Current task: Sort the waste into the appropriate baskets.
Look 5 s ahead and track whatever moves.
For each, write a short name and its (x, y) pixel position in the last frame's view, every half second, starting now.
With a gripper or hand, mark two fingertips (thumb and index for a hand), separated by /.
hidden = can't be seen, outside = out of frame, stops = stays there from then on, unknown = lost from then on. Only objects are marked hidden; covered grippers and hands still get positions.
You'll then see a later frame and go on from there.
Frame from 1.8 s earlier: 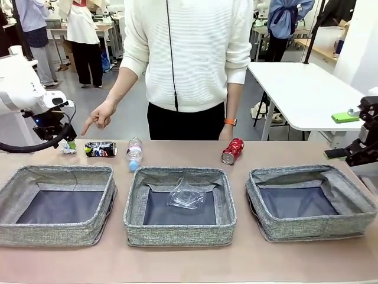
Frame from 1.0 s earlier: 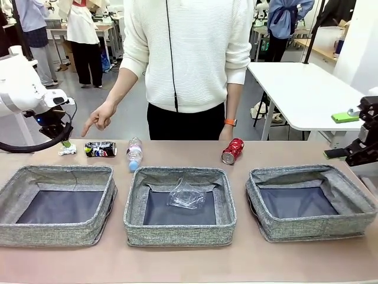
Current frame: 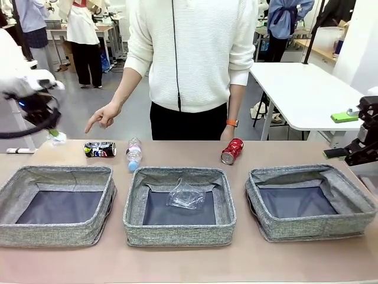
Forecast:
crumpled white paper: (57, 138) (36, 131) (33, 112) (60, 75) (96, 59) (134, 48) (168, 43) (173, 49) stops
hand on the left: (102, 124)/(86, 133) (133, 135)/(124, 143) (149, 142)/(143, 148) (140, 141)/(136, 148) (144, 142)/(139, 148) (149, 142)/(144, 148) (154, 142)/(149, 149) stops
hand on the right: (221, 141)/(225, 149) (221, 141)/(225, 149) (218, 141)/(222, 149) (212, 141)/(216, 149) (215, 142)/(219, 149) (220, 142)/(224, 149) stops
robot's left gripper: (58, 135)/(58, 135) (18, 119)/(18, 118) (22, 120)/(21, 120) (51, 73)/(51, 73) (112, 40)/(111, 40) (149, 21)/(148, 21) (167, 32)/(166, 32) (172, 37)/(171, 37) stops

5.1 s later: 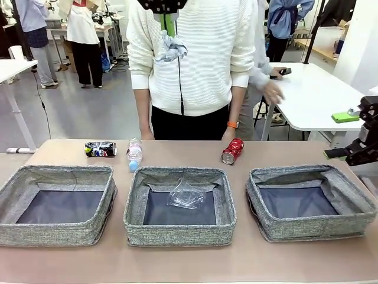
crumpled white paper: (172, 48) (172, 48) (172, 48) (145, 76) (99, 122) (54, 168) (68, 182) (73, 184) (84, 212) stops
hand on the left: (153, 142)/(148, 149) (129, 130)/(116, 138) (111, 131)/(89, 142) (105, 135)/(80, 147) (105, 134)/(81, 146) (106, 134)/(82, 146) (108, 135)/(84, 147) (108, 135)/(85, 147) (108, 135)/(86, 147) (151, 118)/(155, 121) (146, 137)/(142, 143)
hand on the right: (221, 143)/(225, 150) (221, 143)/(224, 150) (220, 143)/(224, 150) (220, 143)/(224, 150) (221, 143)/(224, 150) (221, 143)/(224, 150) (222, 144)/(225, 151) (221, 143)/(225, 150) (220, 143)/(223, 150) (213, 143)/(217, 150) (211, 142)/(215, 149)
bystander's hand: (268, 103)/(278, 104) (280, 116)/(284, 120) (284, 122)/(287, 127) stops
robot's left gripper: (172, 37)/(171, 37) (172, 37)/(171, 37) (172, 37)/(171, 37) (171, 38)/(171, 38) (110, 76)/(109, 76) (34, 164)/(34, 164) (66, 176)/(65, 176) (83, 165)/(49, 175) (85, 161)/(54, 171) (89, 108)/(73, 134) (35, 107)/(46, 142)

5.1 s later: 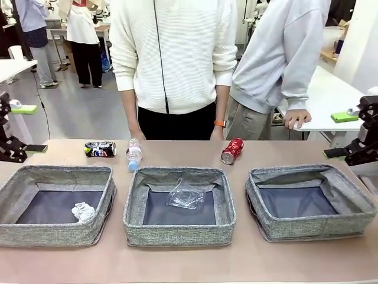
hand on the left: (145, 141)/(140, 147) (150, 141)/(145, 147) (156, 140)/(150, 147) (158, 130)/(151, 140) (157, 116)/(144, 130) (155, 117)/(140, 131) (155, 117)/(140, 131) (156, 117)/(141, 131) (156, 117)/(142, 130) (157, 117)/(143, 130) (158, 117)/(146, 130)
hand on the right: (210, 142)/(214, 149) (215, 142)/(219, 149) (220, 142)/(224, 150) stops
robot's left gripper: (36, 113)/(46, 147) (35, 106)/(46, 140) (35, 106)/(45, 141) (35, 106)/(45, 141) (35, 106)/(45, 141) (35, 106)/(45, 141) (115, 102)/(98, 125) (130, 119)/(105, 126) (133, 128)/(108, 134) (142, 141)/(118, 147) (144, 145)/(122, 150)

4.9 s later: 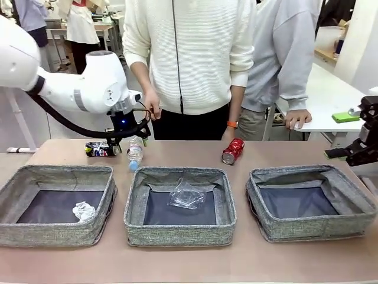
clear plastic bottle with blue cap: (135, 154) (135, 154) (134, 153) (134, 151) (127, 145) (112, 132) (99, 143) (115, 130) (135, 79) (162, 54) (168, 53)
hand on the left: (158, 117)/(145, 130) (158, 117)/(146, 131) (158, 118)/(145, 131) (158, 118)/(145, 131) (157, 119)/(149, 131) (157, 121)/(160, 128) (146, 140)/(141, 147) (138, 140)/(133, 147) (140, 141)/(135, 147) (145, 141)/(140, 147) (154, 141)/(149, 147)
hand on the right: (221, 143)/(225, 150) (221, 143)/(224, 150) (221, 143)/(224, 150) (221, 143)/(224, 150) (221, 143)/(224, 150) (220, 143)/(223, 150) (211, 142)/(215, 149) (209, 142)/(213, 149) (211, 142)/(215, 149) (214, 143)/(218, 150) (220, 143)/(223, 150)
robot's left gripper: (144, 144)/(121, 149) (145, 147)/(123, 153) (137, 152)/(132, 154) (136, 152)/(130, 153) (133, 151)/(128, 152) (116, 132)/(109, 133) (107, 140)/(100, 141) (120, 130)/(112, 131) (148, 76)/(138, 76) (173, 52)/(163, 54) (177, 52)/(167, 54)

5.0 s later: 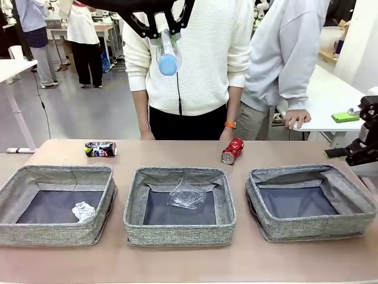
clear plastic bottle with blue cap: (168, 53) (168, 53) (168, 53) (168, 53) (168, 53) (168, 53) (152, 69) (146, 104) (162, 160) (175, 189) (185, 201)
hand on the left: (154, 141)/(149, 147) (160, 137)/(156, 143) (165, 134)/(162, 139) (170, 132)/(164, 140) (174, 130)/(165, 142) (179, 128)/(166, 143) stops
bystander's hand: (284, 122)/(287, 127) (284, 122)/(287, 127) (284, 122)/(287, 127) (282, 122)/(286, 127) (278, 122)/(284, 126) (275, 122)/(282, 126) (277, 120)/(282, 125) stops
robot's left gripper: (177, 52)/(167, 54) (177, 52)/(167, 54) (177, 52)/(167, 54) (177, 52)/(167, 54) (177, 52)/(167, 54) (177, 52)/(167, 54) (172, 48)/(162, 50) (146, 113)/(138, 114) (172, 172)/(165, 173) (187, 164)/(159, 169) (187, 164)/(161, 167)

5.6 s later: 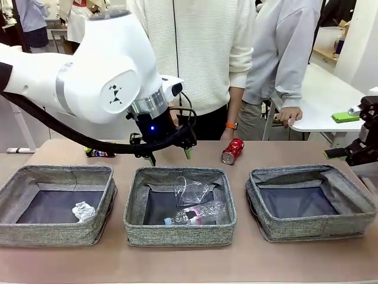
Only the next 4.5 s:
hand on the left: (178, 125)/(165, 142) (166, 130)/(156, 144) (154, 135)/(147, 146) (142, 140)/(138, 147) (146, 140)/(142, 147) (154, 140)/(149, 147) stops
hand on the right: (220, 143)/(224, 150) (217, 142)/(220, 149) (213, 142)/(217, 149) (210, 141)/(214, 148) (212, 140)/(217, 147) (215, 135)/(220, 141) (212, 116)/(219, 129) (208, 111)/(226, 128) stops
bystander's hand: (278, 119)/(282, 124) (278, 119)/(282, 124) (278, 119)/(282, 124) (278, 119)/(282, 124) (278, 119)/(282, 124) (295, 111)/(301, 114) (352, 74)/(365, 71) (361, 59)/(375, 54) outside outside
robot's left gripper: (190, 154)/(158, 160) (131, 117)/(104, 131) (76, 139)/(59, 162) stops
robot's right gripper: (326, 154)/(333, 120) (326, 154)/(333, 120) (326, 154)/(333, 120) (326, 154)/(333, 120) (326, 154)/(333, 120) (326, 154)/(333, 120) (326, 154)/(333, 120) (326, 154)/(333, 120) (292, 145)/(278, 119) (281, 158)/(256, 145)

